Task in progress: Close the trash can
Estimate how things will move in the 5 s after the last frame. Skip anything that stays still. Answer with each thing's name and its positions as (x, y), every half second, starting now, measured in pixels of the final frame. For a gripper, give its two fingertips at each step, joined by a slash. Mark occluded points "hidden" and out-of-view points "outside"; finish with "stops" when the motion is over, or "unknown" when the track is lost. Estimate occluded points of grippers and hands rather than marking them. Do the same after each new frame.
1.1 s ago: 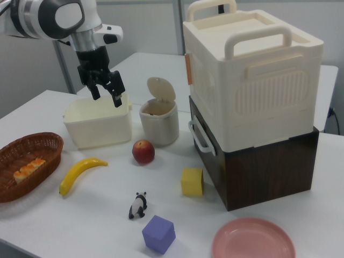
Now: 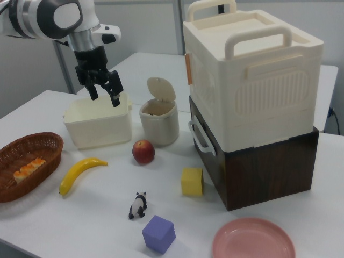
gripper: (117, 105)/(97, 99) (111, 107)/(105, 106) (114, 105)/(109, 104) (134, 96)/(131, 94) (147, 84)/(147, 84) (152, 78)/(152, 78) (160, 67)/(160, 67) (164, 68)/(164, 68) (162, 67)/(161, 67) (162, 72)/(162, 72) (161, 73)/(160, 73)

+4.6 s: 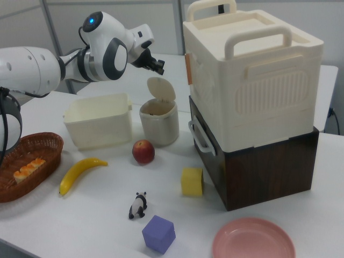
small beige trash can lid: (161, 90) (161, 91) (160, 92) (159, 95) (159, 99) (159, 103) (159, 107) stops
gripper: (162, 73)/(162, 73) (161, 74)/(160, 74) (161, 81)/(161, 81) (161, 88)/(161, 88) (161, 93)/(161, 93) (162, 105)/(162, 104) (162, 107)/(162, 107) (162, 108)/(162, 108) (162, 109)/(162, 109) (159, 94)/(159, 94) (122, 91)/(108, 90)

